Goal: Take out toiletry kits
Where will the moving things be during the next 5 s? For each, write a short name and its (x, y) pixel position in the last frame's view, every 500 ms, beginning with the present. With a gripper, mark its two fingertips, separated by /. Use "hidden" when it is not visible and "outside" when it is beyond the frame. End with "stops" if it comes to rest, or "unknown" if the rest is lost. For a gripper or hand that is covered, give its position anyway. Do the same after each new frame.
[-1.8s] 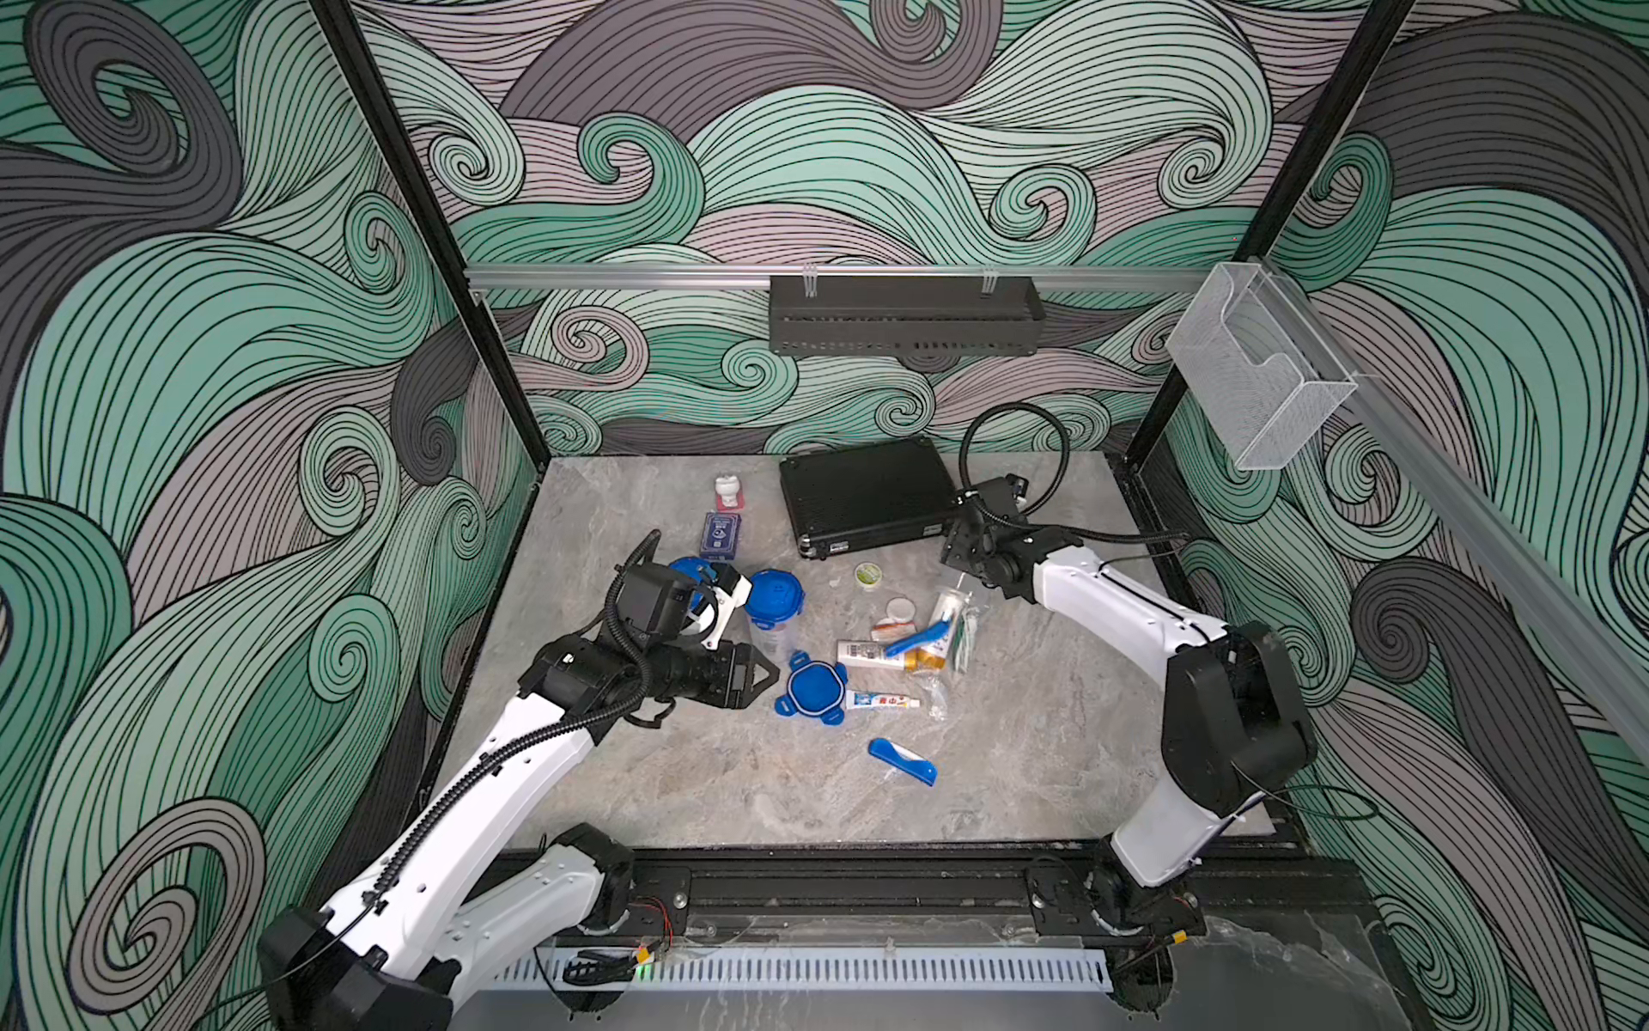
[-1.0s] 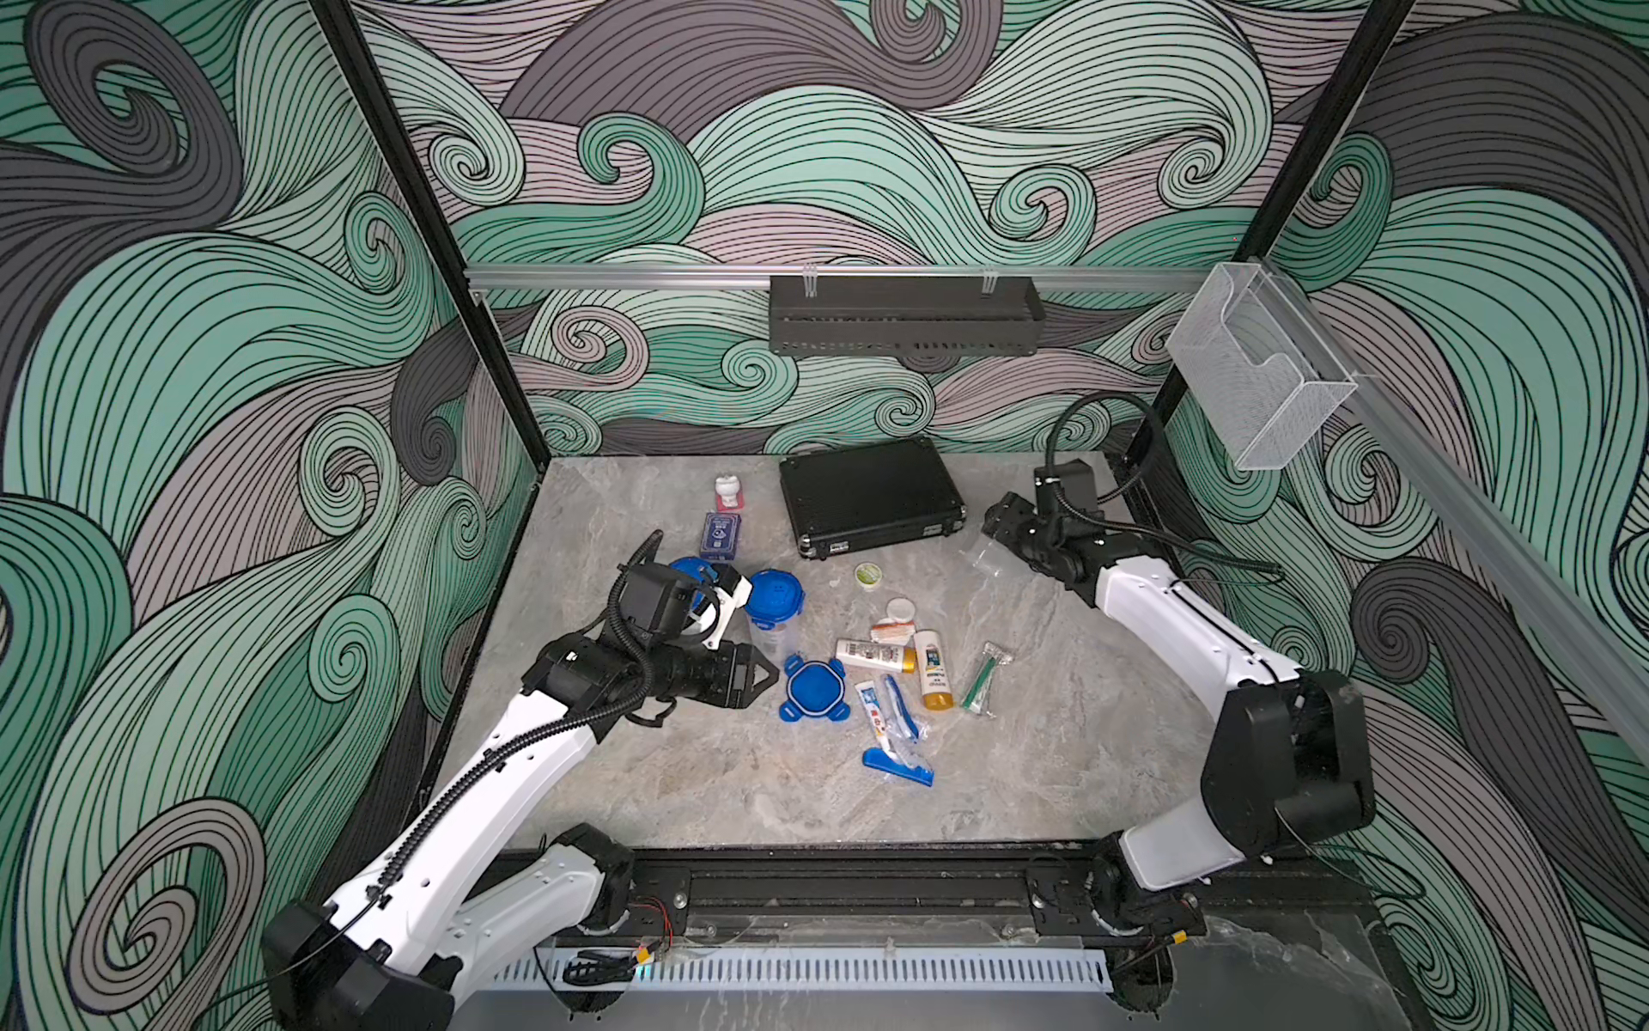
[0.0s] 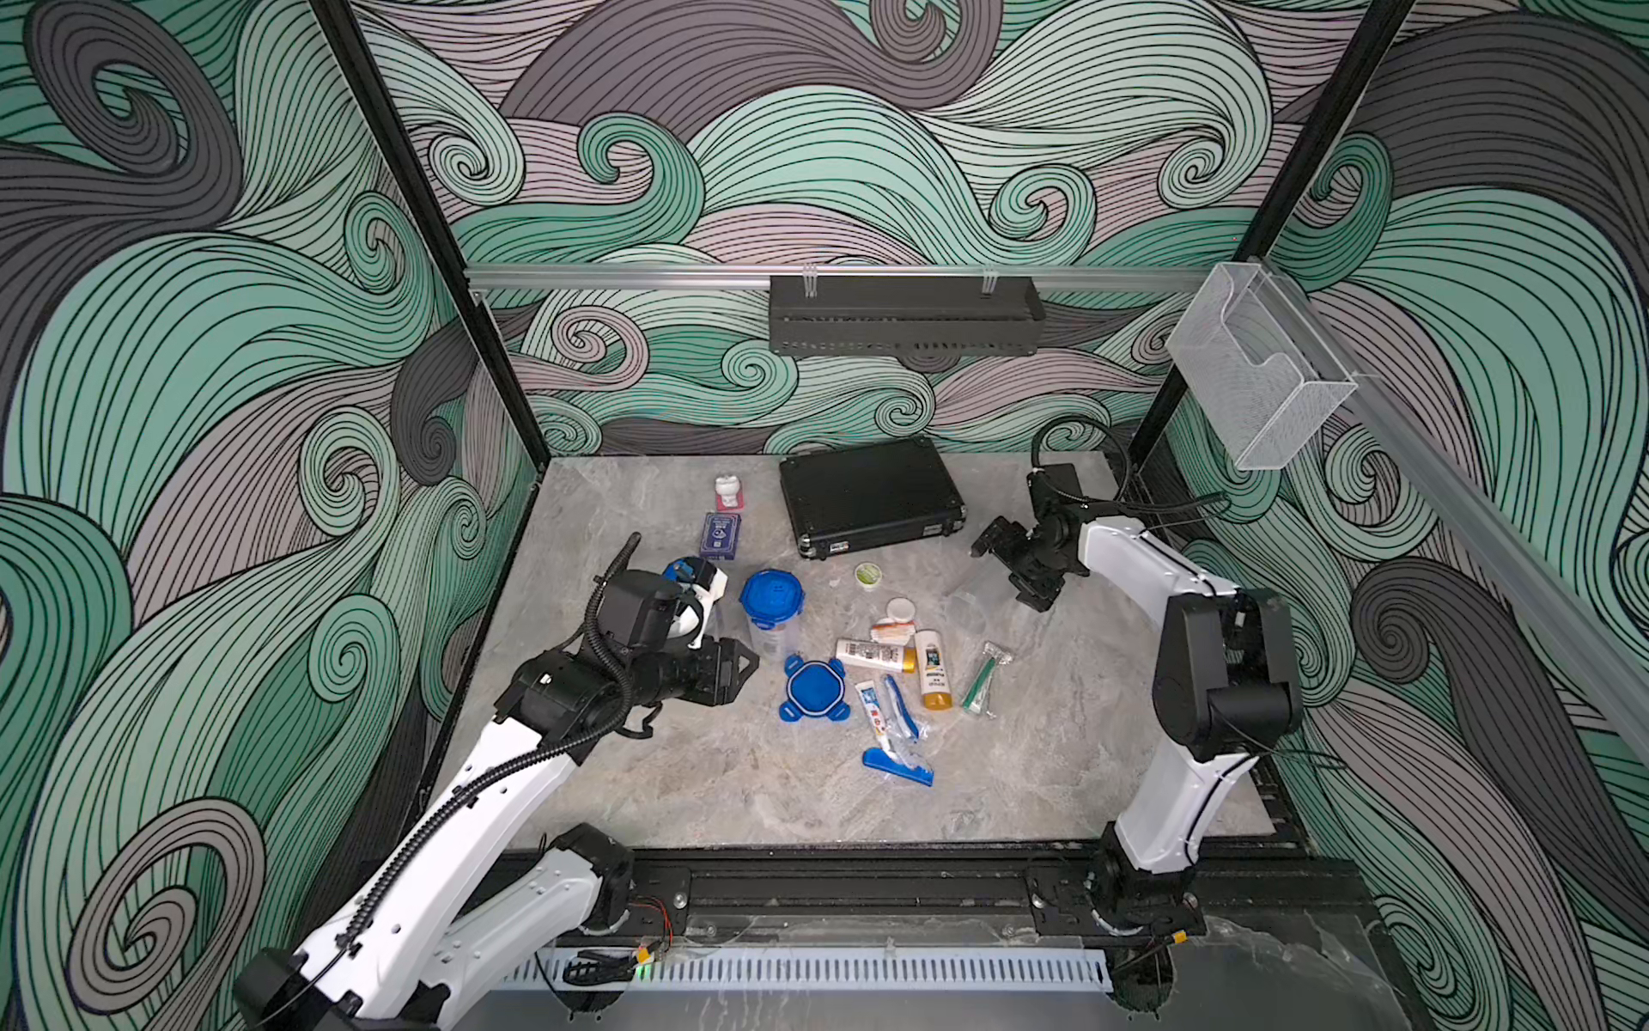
clear container with blue lid: (773, 606) (773, 606) (771, 609) (774, 615) (779, 624) (785, 632) (779, 657) (770, 686) (831, 669) (862, 662) (835, 672)
blue lid with four tabs: (814, 688) (814, 688) (814, 688) (815, 690) (819, 697) (824, 705) (823, 706) (822, 706) (875, 703) (918, 714) (922, 719)
clear plastic cup: (974, 588) (982, 601) (988, 597) (1013, 583) stops
small toothpaste tube: (876, 719) (876, 719) (876, 719) (876, 719) (876, 719) (876, 719) (877, 719) (879, 719) (919, 728) (949, 738) (951, 740)
wrapped blue toothbrush: (902, 706) (902, 706) (902, 706) (902, 706) (902, 706) (902, 706) (902, 706) (902, 706) (939, 712) (973, 720) (977, 722)
robot's left gripper: (720, 654)/(756, 660) (662, 638)/(714, 640) (612, 637)/(674, 632) stops
robot's right gripper: (974, 554)/(1017, 596) (833, 574)/(884, 555) (745, 593)/(786, 548) (740, 617)/(784, 572) (744, 615)/(786, 575) (751, 626)/(792, 585) (738, 670)/(774, 620) (736, 711)/(769, 656) (788, 681)/(821, 628) (847, 667)/(882, 616) (793, 694)/(819, 635)

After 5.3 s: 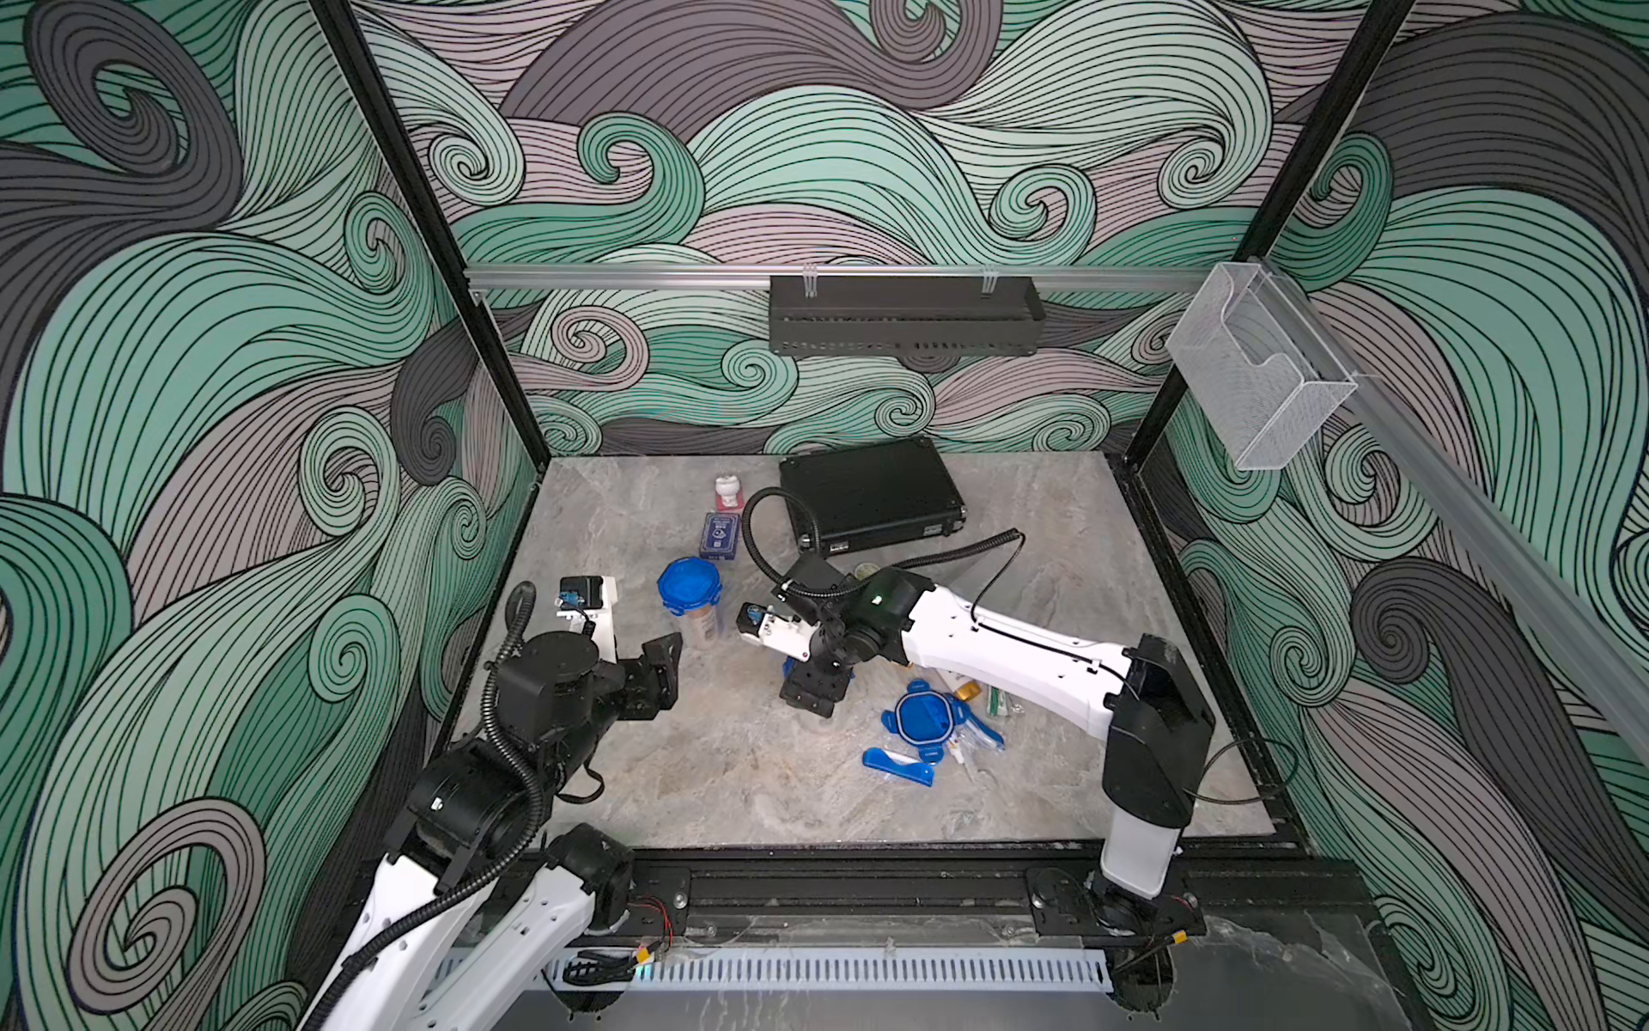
robot's left gripper: (617, 640)/(678, 636) (640, 643)/(699, 643) (764, 646)/(786, 645) (835, 636)/(837, 635) (839, 661)/(841, 660) stops
robot's right gripper: (793, 701)/(813, 641) (787, 691)/(812, 625) (854, 631)/(900, 584) (886, 635)/(934, 609) (887, 630)/(933, 609) (885, 634)/(923, 623) (885, 640)/(918, 636) (878, 666)/(900, 666) (822, 723)/(842, 708) (815, 709)/(833, 694) (812, 711)/(829, 696)

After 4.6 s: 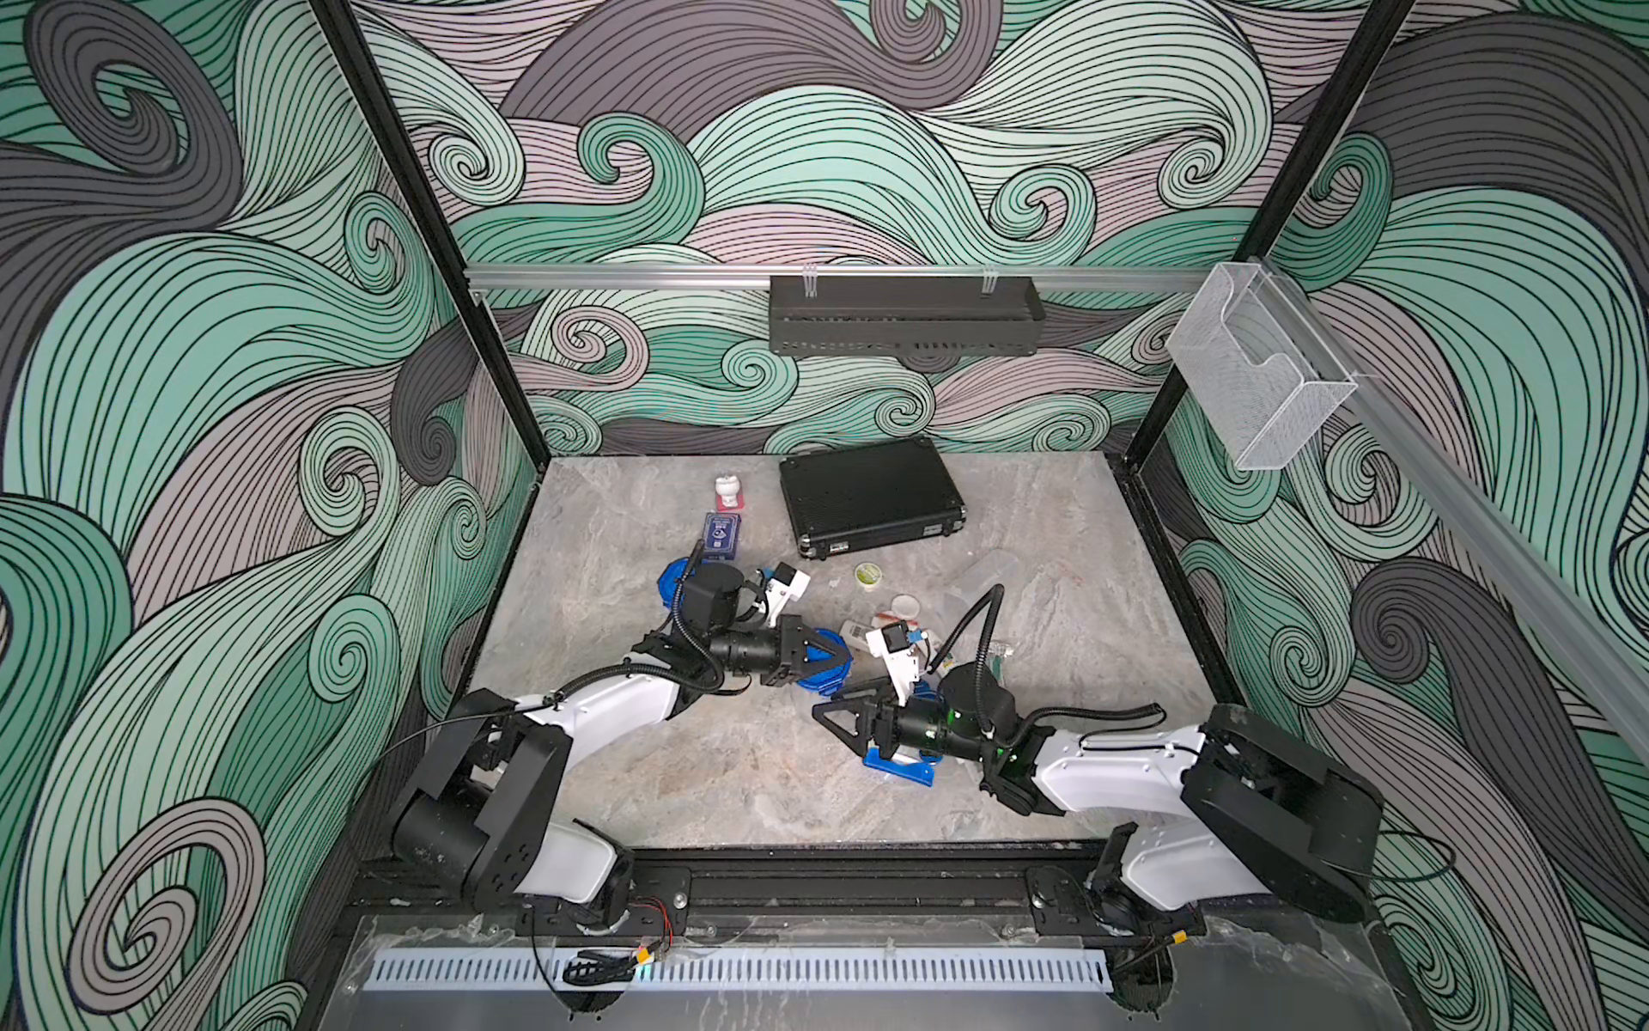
robot's left gripper: (843, 662)/(844, 661) (843, 662)/(844, 661) (843, 662)/(844, 661) (844, 660)/(845, 659) (845, 656)/(846, 656) (859, 661)/(860, 660) (869, 679)/(870, 679) (858, 667)/(860, 666) (850, 630)/(854, 628) (824, 591)/(849, 581) (816, 628)/(836, 619)
robot's right gripper: (813, 710)/(832, 694) (813, 712)/(829, 696) (813, 715)/(826, 699) (817, 730)/(827, 707) (816, 730)/(826, 703) (813, 720)/(828, 694) (814, 711)/(829, 687) (822, 722)/(831, 690) (849, 709)/(859, 677) (875, 673)/(894, 656) (846, 636)/(862, 635)

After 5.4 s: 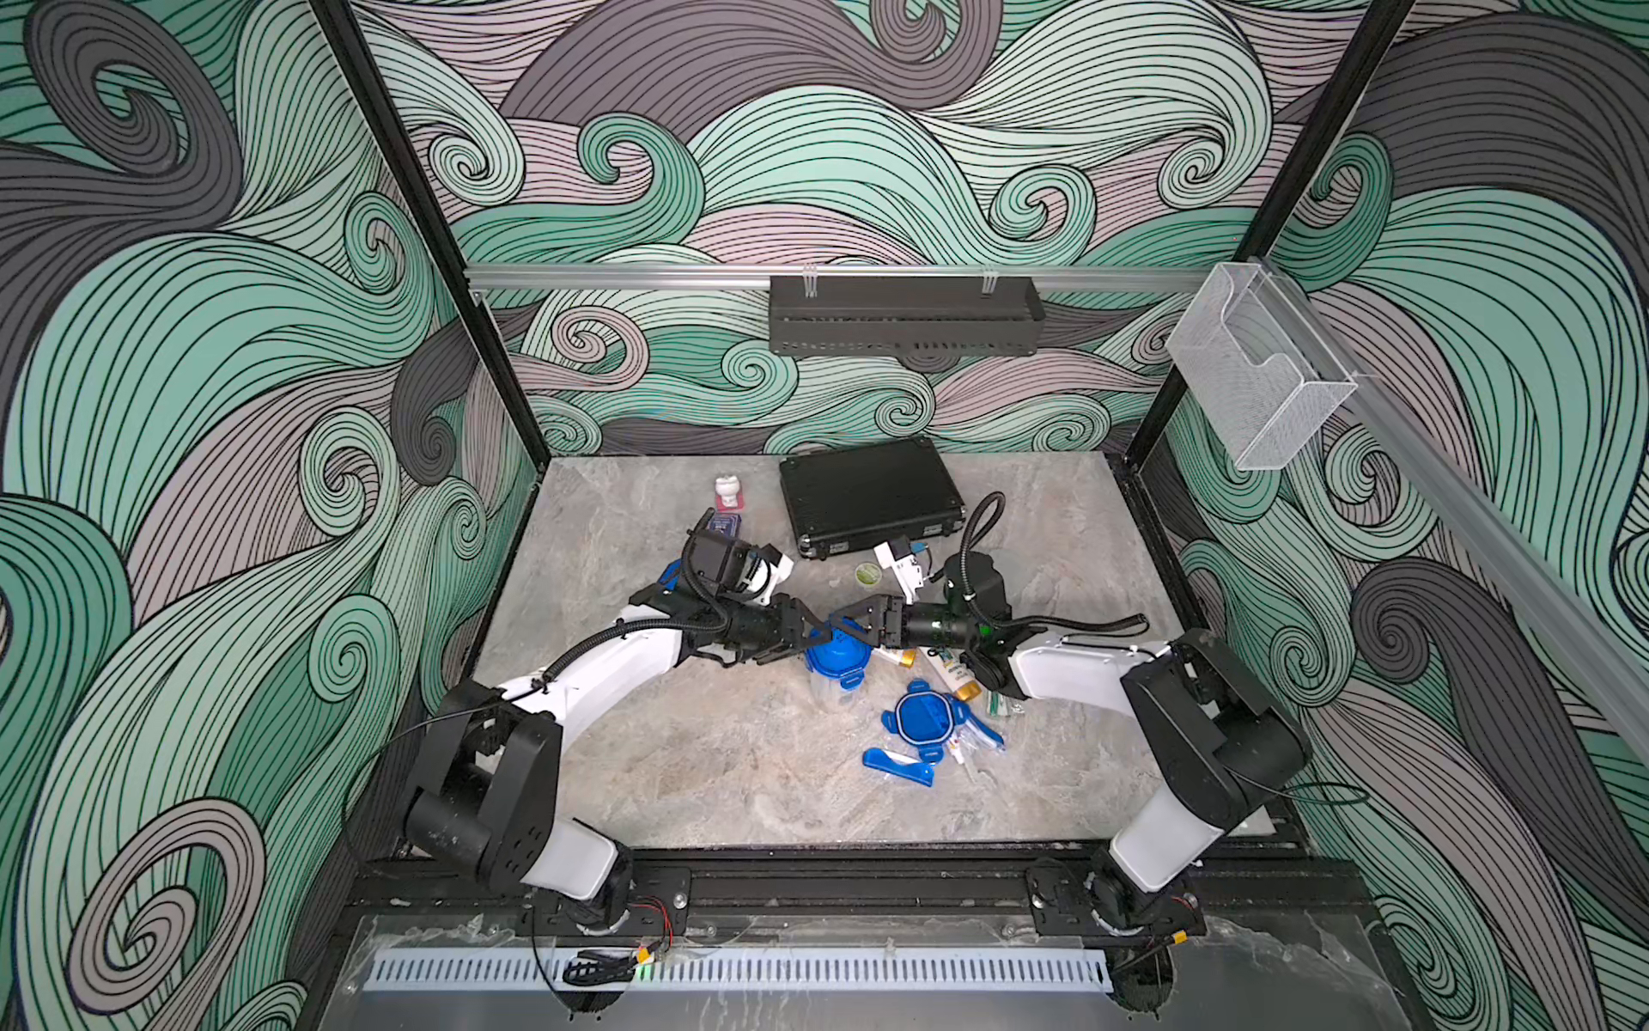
robot's left gripper: (809, 646)/(830, 637) (806, 616)/(822, 611) (853, 628)/(856, 627) (860, 634)/(861, 633) (863, 638)/(864, 637) (864, 639)/(865, 638) (864, 639)/(865, 638) (864, 639)/(865, 638) (864, 639)/(865, 638) (864, 633)/(865, 632) (858, 624)/(869, 618)
robot's right gripper: (830, 618)/(844, 620) (857, 593)/(872, 598) (866, 594)/(882, 599) (877, 591)/(893, 595) (888, 597)/(902, 599) (869, 641)/(883, 639) (841, 686)/(855, 680) (836, 682)/(848, 674) (831, 694)/(837, 688) (863, 690)/(872, 675) (893, 647)/(909, 645)

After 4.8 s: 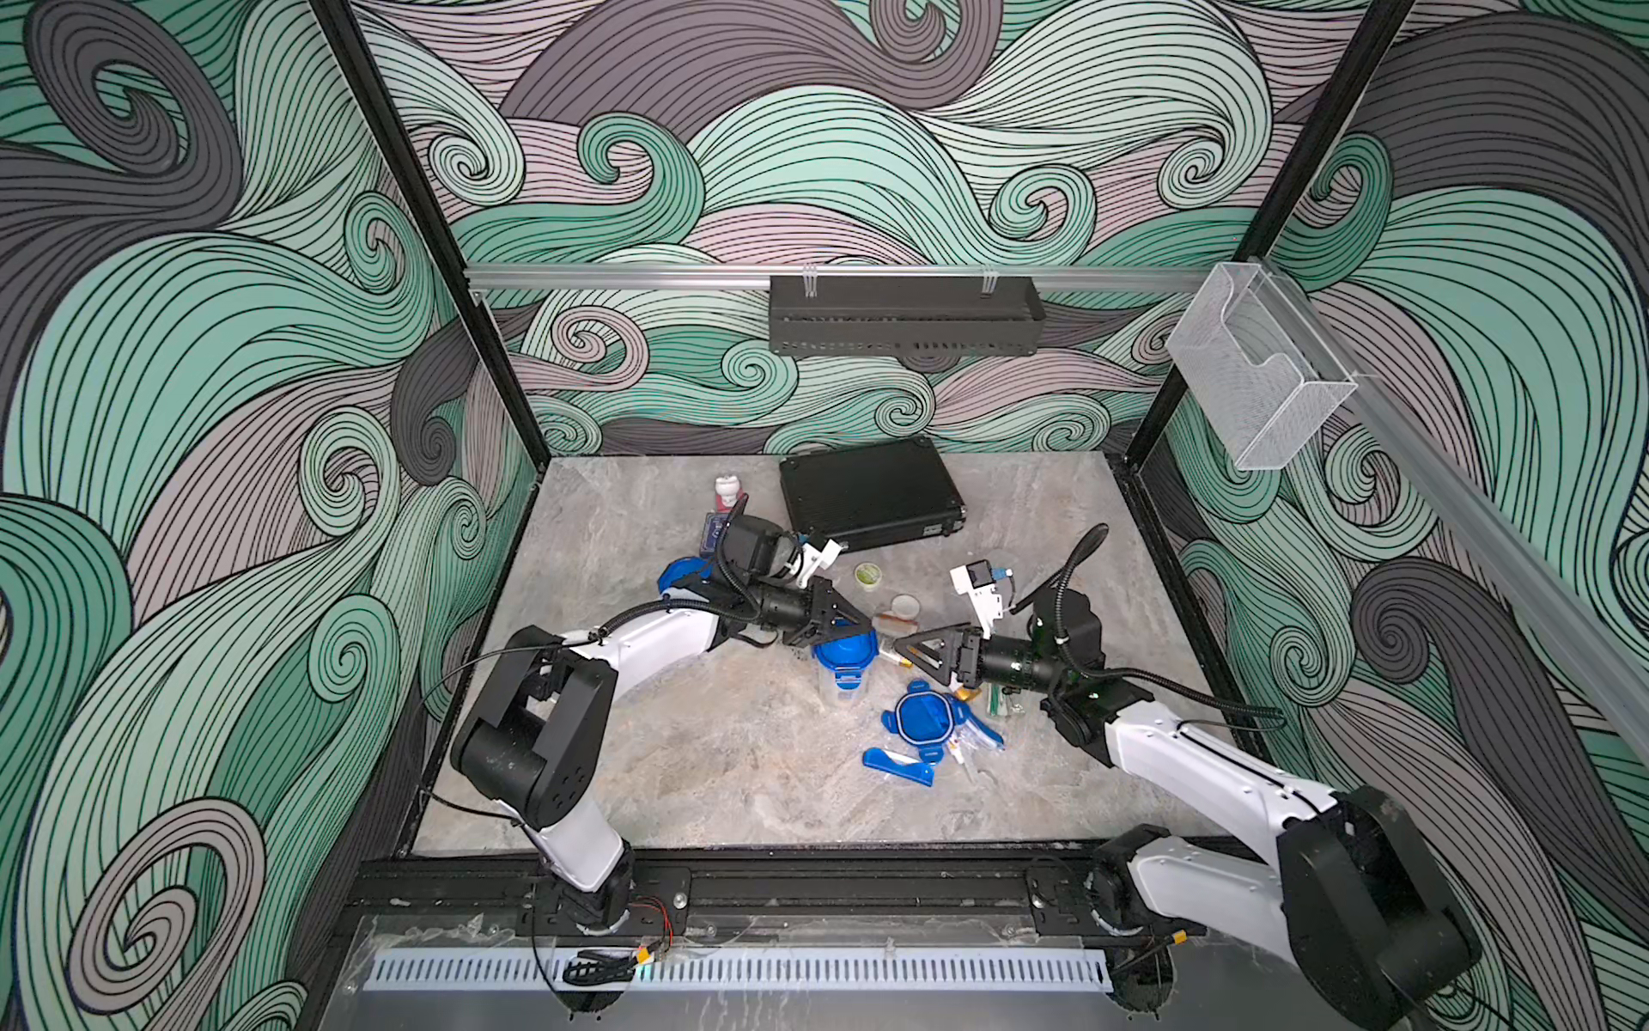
robot's left gripper: (862, 628)/(866, 625) (848, 632)/(856, 628) (856, 643)/(860, 642) (849, 640)/(854, 637) (797, 664)/(811, 661) (811, 710)/(819, 708) (811, 691)/(820, 687) (804, 671)/(816, 666) (805, 713)/(813, 711) (823, 704)/(828, 703) (803, 679)/(812, 676)
robot's right gripper: (895, 645)/(909, 641) (884, 637)/(898, 643) (869, 616)/(877, 634) (865, 605)/(866, 627) (861, 606)/(871, 624) (845, 614)/(859, 630) (852, 643)/(868, 658) (863, 660)/(885, 677) (872, 616)/(898, 626) (850, 628)/(873, 638) (841, 671)/(865, 679)

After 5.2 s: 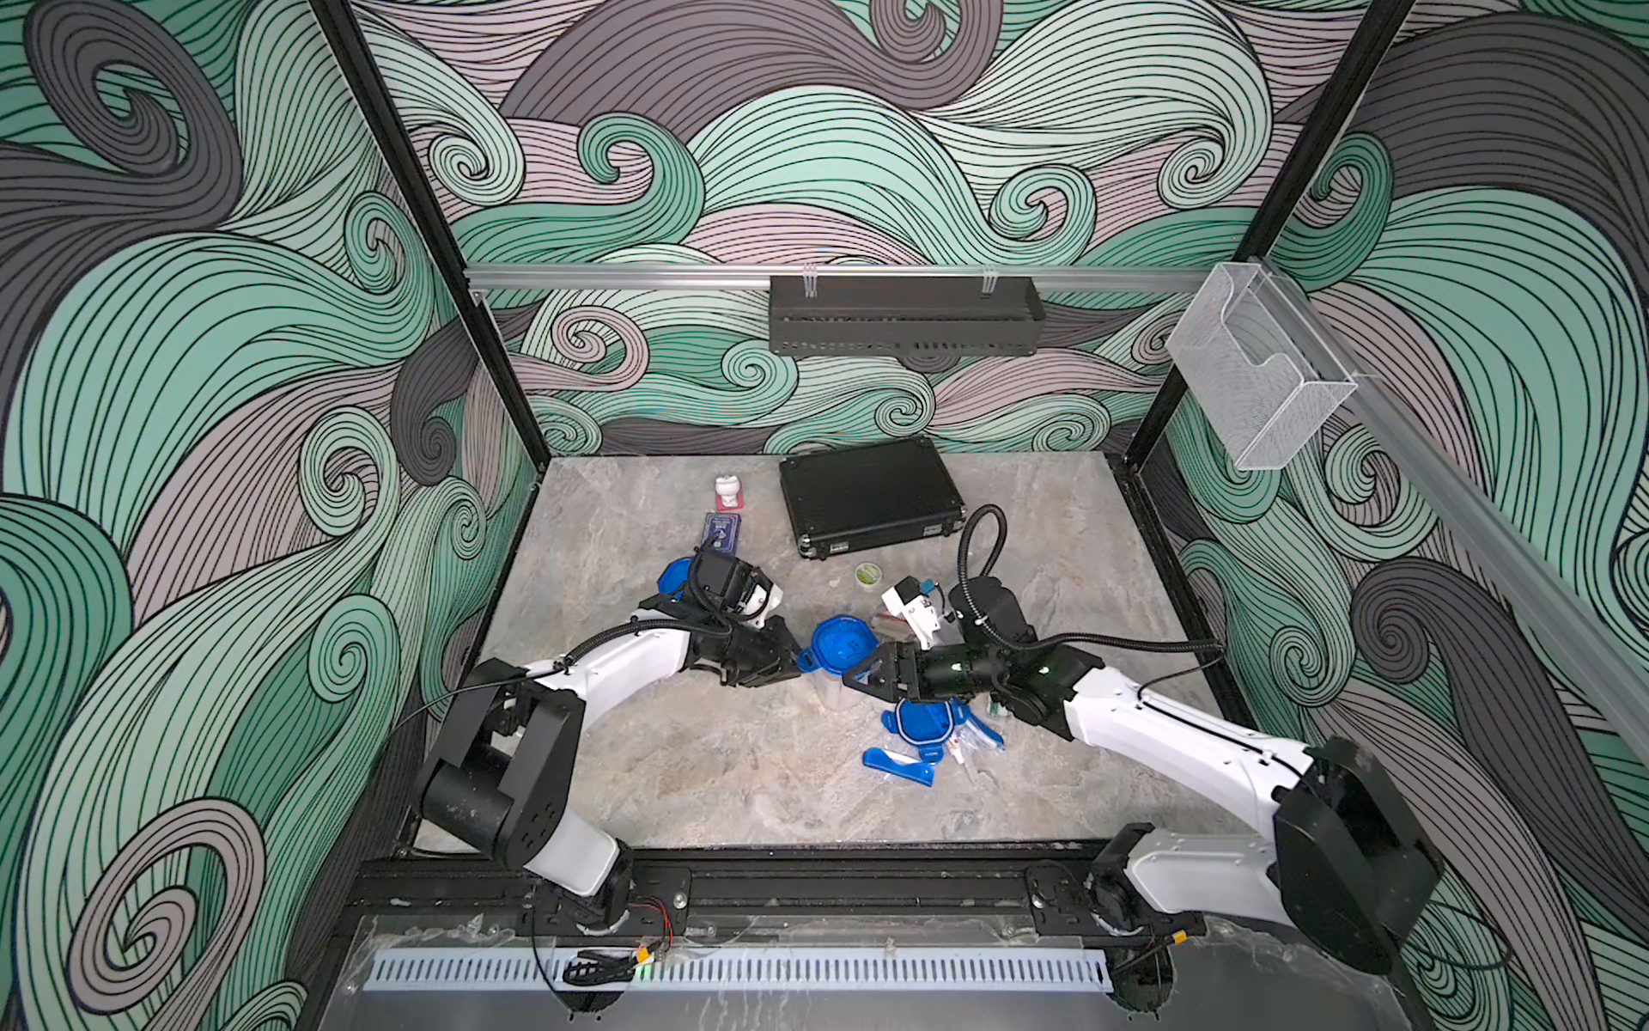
robot's left gripper: (799, 671)/(810, 666) (800, 680)/(809, 676) (808, 679)/(816, 675) (805, 672)/(813, 667) (789, 636)/(793, 634) (863, 626)/(865, 625) (869, 642)/(870, 641) stops
robot's right gripper: (843, 678)/(868, 681) (868, 638)/(897, 642) (838, 633)/(863, 645) (838, 646)/(868, 661) (900, 607)/(932, 625) (909, 615)/(941, 633) (911, 617)/(944, 635) (910, 619)/(942, 638) (912, 617)/(944, 634) (908, 636)/(929, 650) (856, 698)/(872, 688)

